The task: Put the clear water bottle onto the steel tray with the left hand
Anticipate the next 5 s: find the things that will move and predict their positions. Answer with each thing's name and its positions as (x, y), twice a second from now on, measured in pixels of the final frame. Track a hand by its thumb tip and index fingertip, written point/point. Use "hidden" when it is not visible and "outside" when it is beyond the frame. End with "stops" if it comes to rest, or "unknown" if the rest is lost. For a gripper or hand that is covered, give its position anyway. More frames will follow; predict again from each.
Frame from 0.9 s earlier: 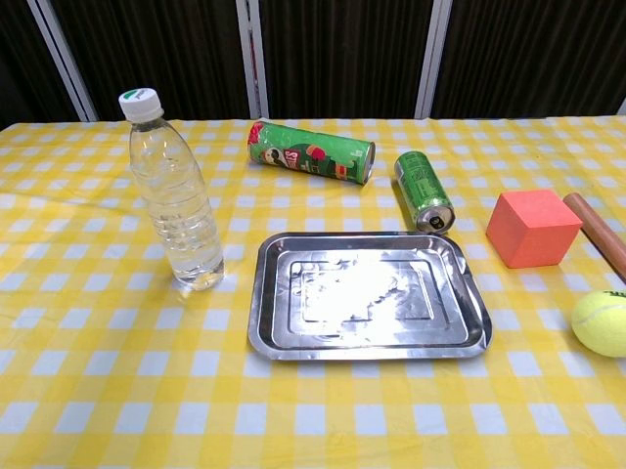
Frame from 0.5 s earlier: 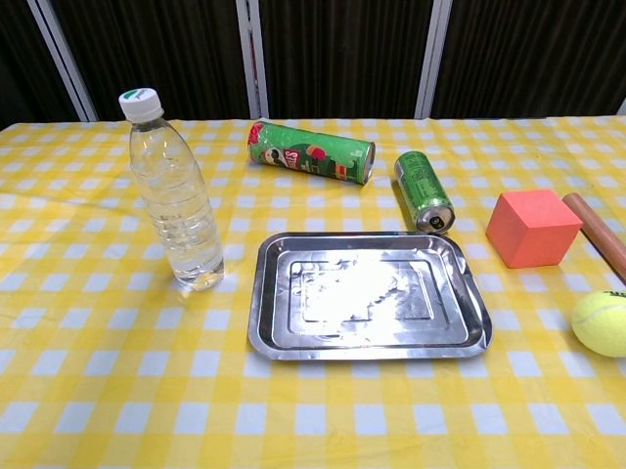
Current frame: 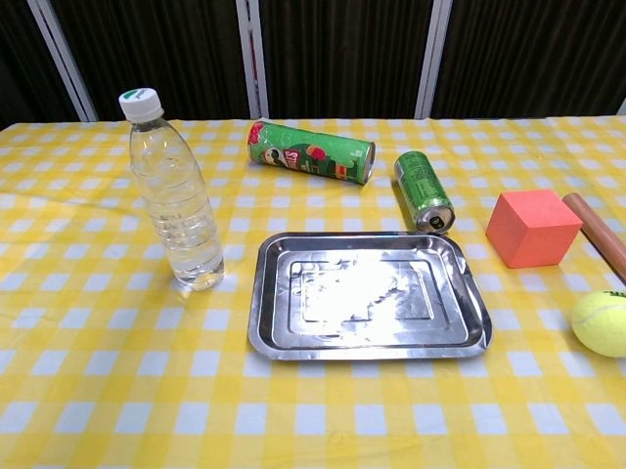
clear water bottle: (175, 197) (175, 197) (175, 197) (178, 197) (198, 191) (231, 162) (279, 116) (308, 40) (287, 46) (255, 87) (266, 35)
left robot hand: outside (2, 224)/(18, 140) (114, 233)/(120, 158) (193, 233)/(195, 177) (218, 224)/(221, 189) (252, 198)/(258, 162) (305, 146)/(307, 115) outside (297, 101)/(295, 72) (280, 110)/(282, 83) (291, 36)/(290, 23)

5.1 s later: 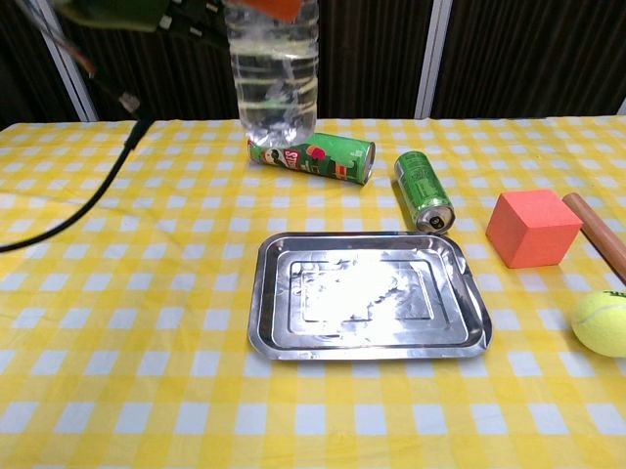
clear water bottle: (273, 15) (294, 0) (202, 63) (213, 109) (357, 106) (323, 83) (113, 60) (184, 125) (336, 192) (363, 212) (380, 220)
left robot hand: (298, 10)/(295, 0) outside (225, 93)/(235, 63) (236, 136)/(244, 107) (384, 136)/(380, 103) (354, 107)/(348, 79) (139, 88)/(150, 58) (205, 153)/(219, 124) (358, 231)/(356, 194) (385, 242)/(380, 209) (391, 261)/(385, 215)

